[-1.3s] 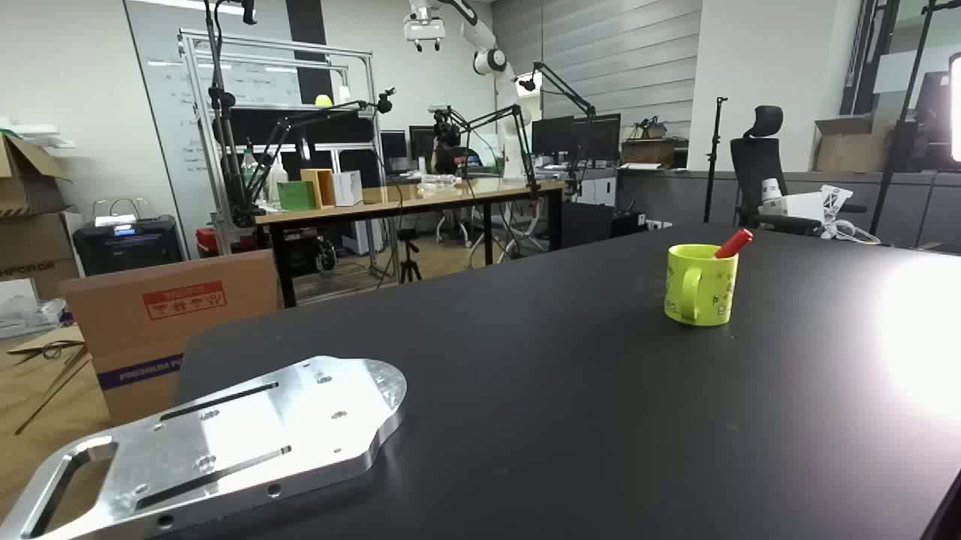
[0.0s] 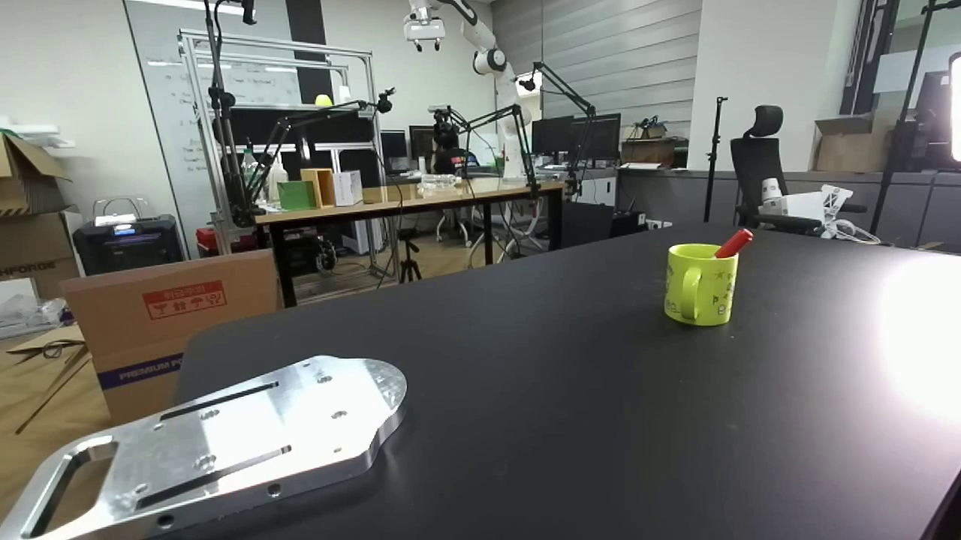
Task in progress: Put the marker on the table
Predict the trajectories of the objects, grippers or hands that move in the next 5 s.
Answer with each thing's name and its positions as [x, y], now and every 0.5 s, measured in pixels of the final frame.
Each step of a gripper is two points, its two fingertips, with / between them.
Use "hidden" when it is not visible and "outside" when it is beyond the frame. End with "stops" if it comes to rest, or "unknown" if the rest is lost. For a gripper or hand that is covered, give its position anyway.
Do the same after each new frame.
black robot gripper: outside outside [847, 85]/[870, 99] [799, 110]/[829, 127] [755, 158]/[794, 180] [718, 201]/[765, 222] [706, 221]/[753, 236] [712, 228]/[744, 239] [718, 231]/[739, 238] [711, 225]/[744, 239] [712, 228]/[745, 243]

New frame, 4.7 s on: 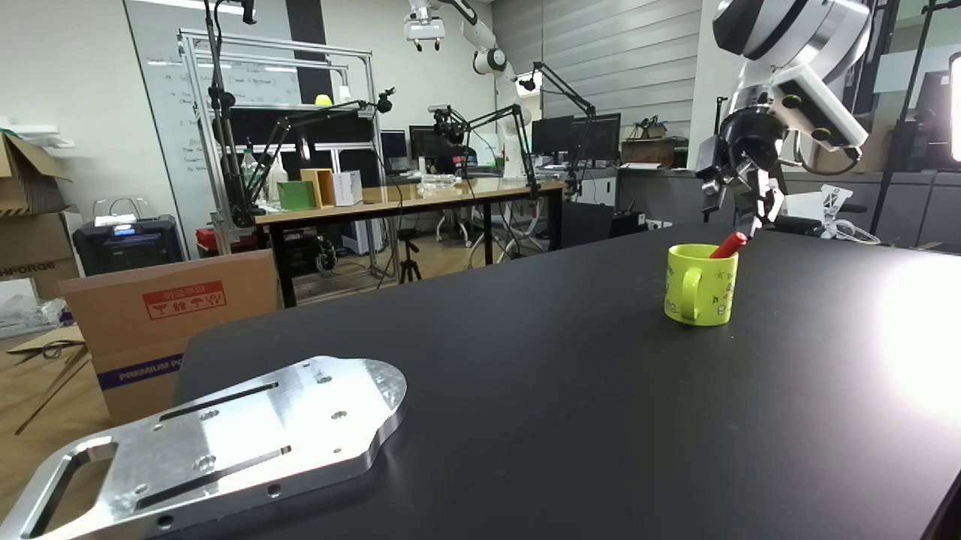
red-capped marker: [707, 270] [705, 270] [709, 251] [722, 202] [734, 154] [789, 147] [869, 199] [902, 244] [903, 254] [896, 257] [894, 258]
black robot gripper: [707, 222]/[746, 240] [716, 234]/[743, 246] [727, 223]/[747, 230] [743, 176]/[761, 182] [759, 130]/[774, 135] [814, 128]/[827, 133] [886, 190]/[898, 195] [917, 237]/[929, 242] [915, 251]/[927, 255] [907, 254]/[920, 258] [903, 257]/[916, 260]

